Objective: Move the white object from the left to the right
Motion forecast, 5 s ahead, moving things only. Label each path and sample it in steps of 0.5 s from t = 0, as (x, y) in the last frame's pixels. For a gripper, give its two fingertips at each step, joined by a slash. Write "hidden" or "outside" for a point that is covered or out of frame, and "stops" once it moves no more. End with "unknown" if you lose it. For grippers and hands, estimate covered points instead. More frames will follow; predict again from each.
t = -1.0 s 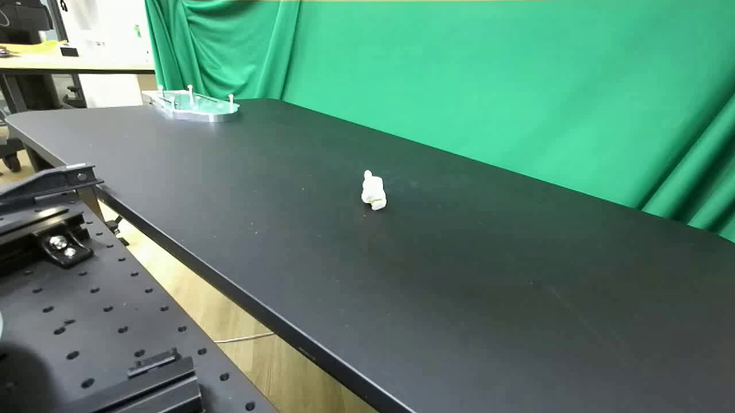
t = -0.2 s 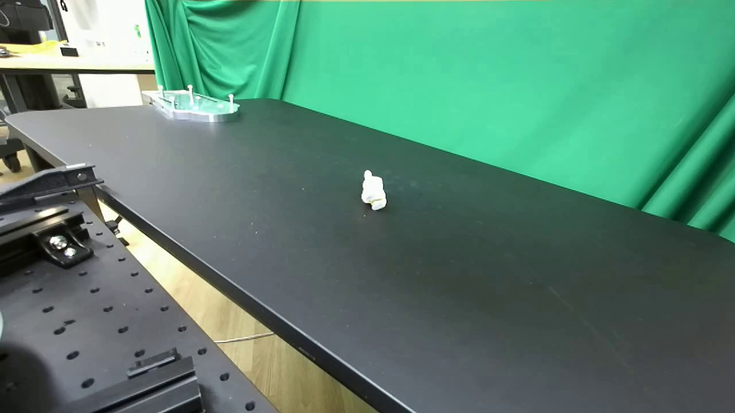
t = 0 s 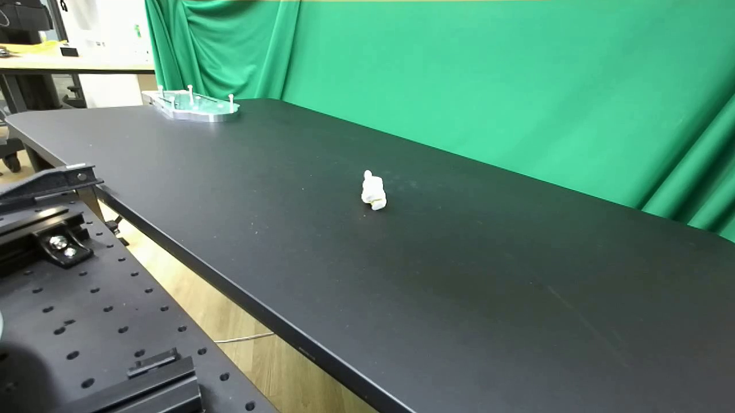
small white plush toy: (373, 192) (373, 192) (373, 192) (373, 192) (373, 192) (373, 192) (373, 192) (373, 192) (369, 187) (352, 167) (327, 141)
black Robotiq gripper: outside outside (362, 28)/(450, 24) (349, 61)/(429, 62) (343, 98)/(415, 102) (349, 140)/(414, 144) (352, 171)/(409, 176) (355, 190)/(399, 194) (358, 191)/(381, 194) (343, 168)/(360, 173) (316, 139)/(328, 146)

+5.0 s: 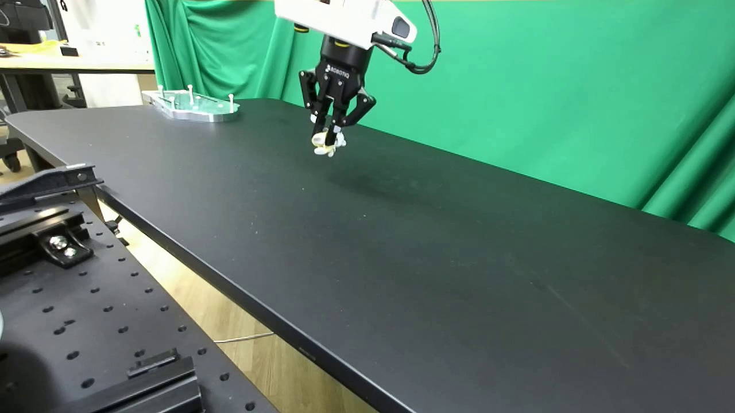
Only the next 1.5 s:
small white plush toy: (327, 141) (332, 154) (336, 167) (336, 169)
black Robotiq gripper: (316, 139)/(328, 146) (320, 144)/(335, 154) (323, 148)/(341, 162) (326, 120)/(350, 138)

